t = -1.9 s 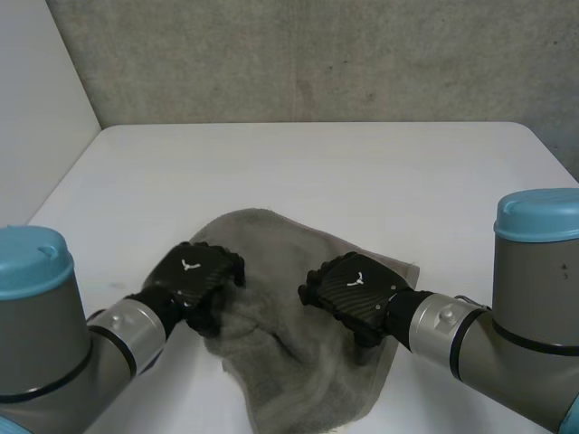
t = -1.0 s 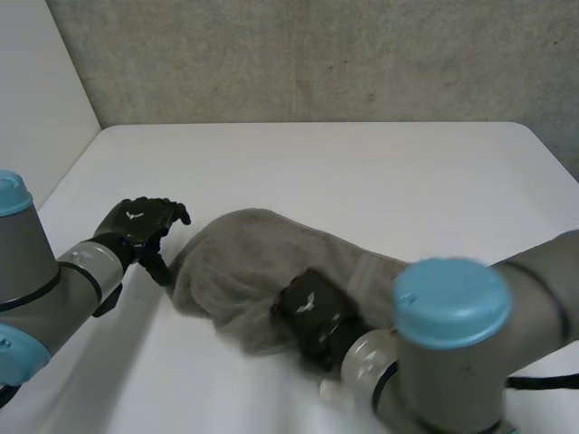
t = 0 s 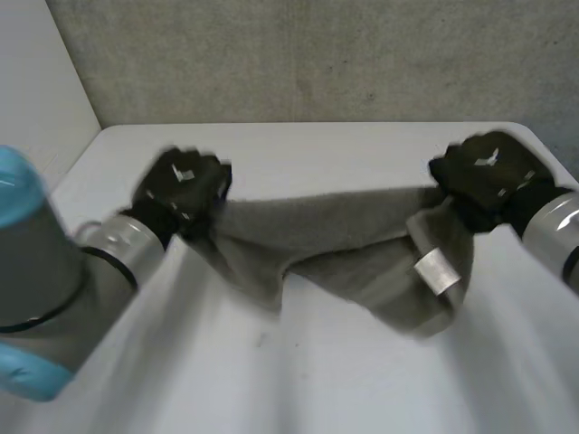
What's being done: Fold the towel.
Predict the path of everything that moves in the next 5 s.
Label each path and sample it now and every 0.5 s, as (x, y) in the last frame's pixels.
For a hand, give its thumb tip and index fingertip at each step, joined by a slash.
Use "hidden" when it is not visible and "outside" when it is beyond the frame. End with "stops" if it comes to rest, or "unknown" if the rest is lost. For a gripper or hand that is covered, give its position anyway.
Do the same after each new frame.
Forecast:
grey towel: (346, 248) (321, 263) (307, 272) (309, 273) (309, 274) (309, 274) (329, 258) (287, 170) (291, 172) (309, 212) (299, 202)
left robot hand: (203, 233)/(223, 201) (213, 224)/(231, 186) (223, 261)/(247, 205) (240, 334)/(267, 256) (263, 340)/(282, 263) (273, 304)/(284, 269) (207, 219)/(214, 195) (171, 140)/(180, 120) (166, 179)/(181, 159) (171, 226)/(191, 202) (164, 167)/(185, 141)
right robot hand: (469, 226)/(441, 188) (435, 217)/(411, 191) (418, 217)/(397, 197) (421, 232)/(401, 212) (420, 247)/(399, 226) (419, 250)/(398, 229) (421, 202)/(403, 181) (420, 119)/(402, 92) (418, 180)/(396, 151) (412, 271)/(388, 219) (366, 291)/(347, 214)

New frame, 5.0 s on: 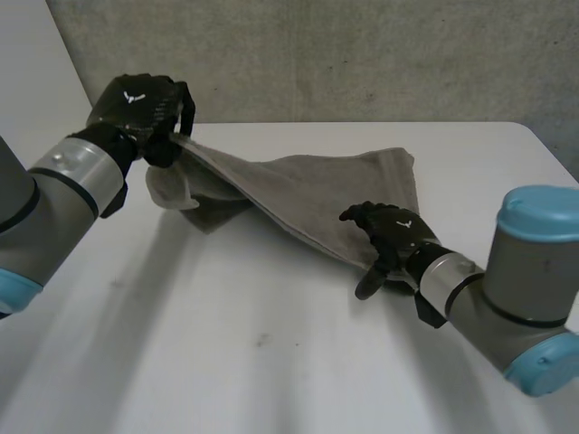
grey towel: (299, 201) (295, 198) (294, 193) (325, 203) (318, 190) (291, 141) (299, 224) (299, 225) (302, 220) (301, 216) (309, 222)
left robot hand: (164, 162)/(185, 136) (149, 171)/(168, 147) (137, 174)/(155, 150) (127, 163)/(145, 137) (140, 147)/(158, 124) (134, 139)/(152, 114) (156, 278)/(179, 245) (156, 288)/(183, 246) (148, 283)/(167, 251) (123, 268)/(139, 246) (95, 243)/(114, 215)
right robot hand: (361, 294)/(342, 217) (419, 266)/(415, 227) (462, 199)/(454, 171) (507, 124)/(484, 88) (476, 113)/(453, 80) (473, 128)/(455, 97) (464, 253)/(446, 230) (468, 255)/(449, 232) (477, 248)/(458, 224) (487, 241)/(468, 218) (513, 233)/(489, 207)

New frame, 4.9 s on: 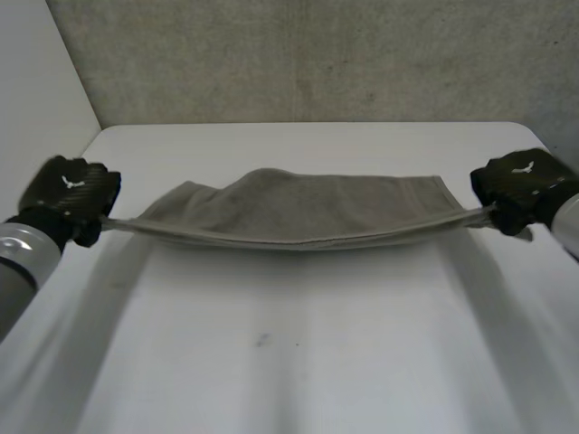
grey towel: (303, 212) (324, 248) (334, 262) (331, 255) (330, 260) (329, 260) (381, 264) (348, 273) (324, 274) (330, 275) (297, 276)
left robot hand: (87, 242)/(105, 215) (115, 245)/(137, 216) (143, 237)/(164, 209) (157, 220)/(179, 179) (153, 227)/(180, 159) (151, 254)/(178, 178) (150, 271)/(175, 190) (150, 250)/(175, 166) (174, 239)/(204, 153) (184, 246)/(217, 161) (176, 222)/(197, 130)
right robot hand: (509, 231)/(487, 206) (522, 238)/(496, 211) (515, 233)/(487, 206) (496, 198)/(472, 160) (506, 192)/(483, 139) (514, 256)/(490, 216) outside (318, 248)/(287, 210) (353, 281)/(316, 237) (411, 282)/(382, 244) (291, 291)/(257, 241)

